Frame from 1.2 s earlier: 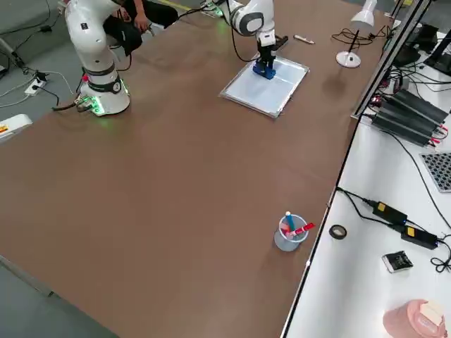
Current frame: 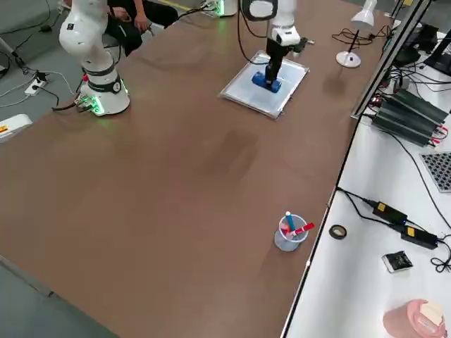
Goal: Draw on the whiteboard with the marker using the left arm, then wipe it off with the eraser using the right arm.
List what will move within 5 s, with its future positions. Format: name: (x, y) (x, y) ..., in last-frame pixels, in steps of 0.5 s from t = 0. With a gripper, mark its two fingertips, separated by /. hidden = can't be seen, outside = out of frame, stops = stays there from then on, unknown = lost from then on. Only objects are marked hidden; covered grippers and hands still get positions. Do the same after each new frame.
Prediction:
blue whiteboard eraser: (266, 82) (253, 103) (240, 124) (226, 144) (226, 150) (225, 156) (225, 159) stops
black robot gripper: (268, 86)/(273, 80) (254, 107)/(259, 101) (239, 127)/(245, 121) (225, 148)/(230, 142) (224, 153)/(230, 147) (223, 159)/(229, 153) (223, 161)/(230, 153) (223, 160)/(233, 151) (223, 160)/(235, 149) (232, 134)/(245, 119) (239, 110)/(251, 95)

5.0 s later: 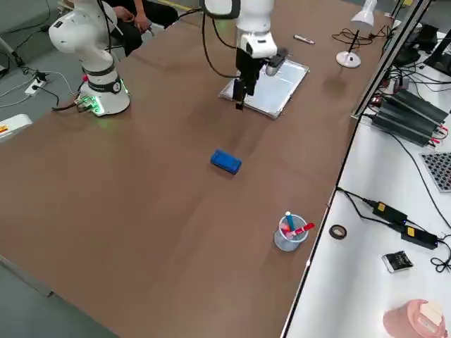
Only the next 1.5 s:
black robot gripper: (239, 110)/(251, 95) (230, 92)/(247, 76) (222, 73)/(242, 58) (228, 59)/(249, 45)

